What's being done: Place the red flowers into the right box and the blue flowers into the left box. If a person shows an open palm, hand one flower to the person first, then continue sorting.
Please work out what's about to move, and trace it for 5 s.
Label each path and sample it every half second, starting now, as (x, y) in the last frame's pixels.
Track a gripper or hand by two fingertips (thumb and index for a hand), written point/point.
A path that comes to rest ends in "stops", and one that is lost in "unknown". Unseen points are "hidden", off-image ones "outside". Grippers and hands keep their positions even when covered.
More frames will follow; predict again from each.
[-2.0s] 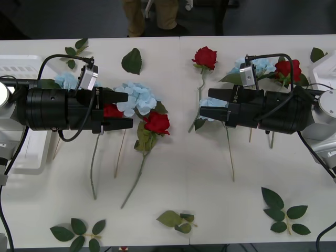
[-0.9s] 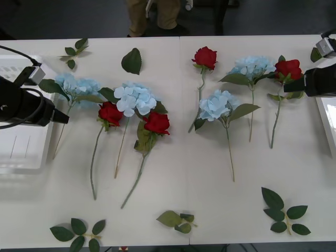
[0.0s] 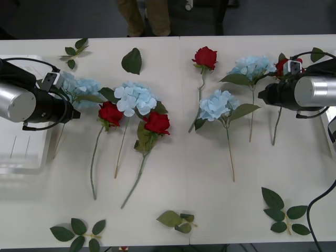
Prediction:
blue hydrangea: (71, 104) (71, 104) (71, 104) (70, 101) (68, 98) (35, 87) (2, 85) (0, 90) (0, 99) (0, 108) (0, 109)
red rose: (104, 140) (104, 140) (104, 140) (103, 139) (102, 139) (97, 140) (91, 141) stops
robot's left gripper: (78, 115)/(51, 111) (82, 121)/(56, 116) (79, 121)/(64, 119) (71, 120)/(71, 120) (65, 119)/(65, 119) (34, 106)/(34, 106) outside outside outside (14, 108)/outside (82, 115)/(51, 125)
robot's right gripper: (261, 95)/(283, 99) (266, 93)/(287, 97) (275, 95)/(275, 95) (286, 78)/(287, 78) outside outside outside outside (291, 94)/(309, 94) (252, 105)/(269, 108) (239, 95)/(256, 98)

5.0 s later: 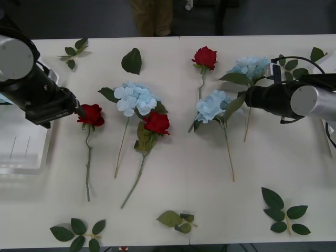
blue hydrangea: (250, 87) (246, 86) (240, 67) (234, 48) (221, 39) (198, 45) (190, 37) (188, 36) (189, 35) (190, 35) (184, 35)
robot's left gripper: (82, 115)/(51, 125) (102, 131)/(73, 134) (101, 138)/(73, 141) (101, 145)/(73, 148) (102, 143)/(74, 146) (110, 112)/(83, 112) (146, 78)/(129, 77) (184, 85)/(167, 85) (208, 87)/(190, 88) (199, 87)/(199, 87) (199, 87)/(199, 87)
robot's right gripper: (239, 95)/(256, 98) (242, 93)/(244, 93) (250, 74)/(250, 74) (238, 37)/(238, 37) (205, 47)/(205, 47) (189, 51)/(189, 51) (182, 45)/(182, 45) (180, 43)/(180, 43) (180, 42)/(181, 42) (181, 41)/(181, 42) (193, 42)/(195, 49)

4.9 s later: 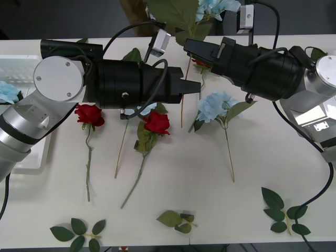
blue hydrangea: (191, 35) (154, 38) (117, 42) (41, 65) (0, 90) (0, 96) stops
blue hydrangea: (223, 123) (223, 123) (223, 123) (223, 123) (223, 123) (221, 124) (221, 107) (218, 39) (192, 16) (175, 2) (175, 2)
person's hand: outside outside outside (130, 14)/(156, 33) (140, 50)/(166, 67) (148, 57)/(172, 72) (146, 60)/(169, 75) (150, 62)/(170, 77) (145, 62)/(163, 77) (147, 64)/(162, 77) (159, 53)/(145, 75)
robot's left gripper: (199, 87)/(199, 87) (199, 86)/(199, 86) (119, 89)/(119, 89) (35, 106)/(34, 106) outside outside outside outside stops
robot's right gripper: (185, 42)/(187, 48) (248, 73)/(253, 77) (261, 122)/(278, 119) (214, 133)/(236, 130) (207, 135)/(229, 132) (217, 134)/(220, 134) (222, 117)/(223, 117) (215, 50)/(216, 50) (176, 11)/(177, 11) outside (169, 0)/(170, 0)

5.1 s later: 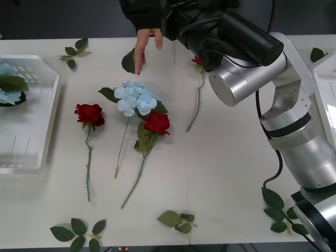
red rose: (203, 81) (203, 81) (203, 81) (203, 81) (203, 81) (203, 81) (203, 81) (203, 81) (210, 91) (220, 104) (229, 118)
person's hand: (160, 49)/(138, 74) (178, 46)/(167, 66) (180, 56)/(175, 61) outside outside outside outside outside outside outside outside
robot's left gripper: outside outside outside outside outside (0, 89)/outside (67, 107)/(37, 107) (88, 137)/(56, 135) (102, 146)/(73, 144) (99, 150)/(71, 148) (101, 143)/(83, 143)
robot's right gripper: (169, 0)/(170, 0) (169, 0)/(170, 0) (164, 1)/outside (150, 6)/outside (188, 58)/(216, 52) (194, 78)/(219, 82) (192, 76)/(216, 79) (188, 96)/(211, 91) (193, 98)/(200, 96) (203, 108)/(204, 108) (232, 130)/(233, 130)

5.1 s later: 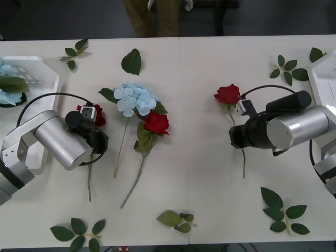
red rose: (91, 141) (91, 142) (79, 134) (49, 114) (70, 104) (110, 55) (145, 46) (152, 46) (154, 46) (162, 47) (174, 55)
robot's left gripper: (101, 143)/(89, 143) (97, 141)/(97, 141) (73, 132)/(73, 132) (51, 114)/(51, 114) (72, 105)/(72, 105) (111, 54)/(111, 54) (153, 56)/(153, 56) (156, 56)/(156, 56) (157, 56)/(156, 56) (169, 60)/(169, 60) (178, 74)/(178, 74)
robot's right gripper: (235, 136)/(235, 136) (230, 129)/(244, 126) (224, 114)/(239, 113) (223, 111)/(230, 110) (225, 112)/(225, 112) (219, 105)/(230, 104) (221, 108)/(232, 106) (220, 97)/(225, 93) (197, 112)/(204, 101) (158, 102)/(169, 91) (156, 90)/(159, 88)

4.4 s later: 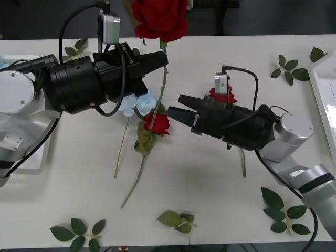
red rose: (160, 46) (172, 54) (183, 62) (215, 70) (259, 78) (298, 76) hidden hidden hidden hidden hidden
robot's left gripper: (166, 56)/(165, 56) (178, 74)/(178, 74) (178, 75)/(177, 74) (186, 82)/(171, 66) (150, 85)/(137, 69) (121, 120)/(106, 110) (111, 123)/(90, 114) (121, 123)/(97, 116) (130, 129)/(105, 121) (135, 137)/(110, 131) (137, 131)/(119, 127)
robot's right gripper: (166, 107)/(176, 97) (155, 91)/(160, 87) (156, 90)/(157, 90) (164, 89)/(164, 89) (231, 102)/(231, 102) (316, 93)/(317, 93) outside outside outside (258, 110)/(276, 106) (229, 114)/(247, 108)

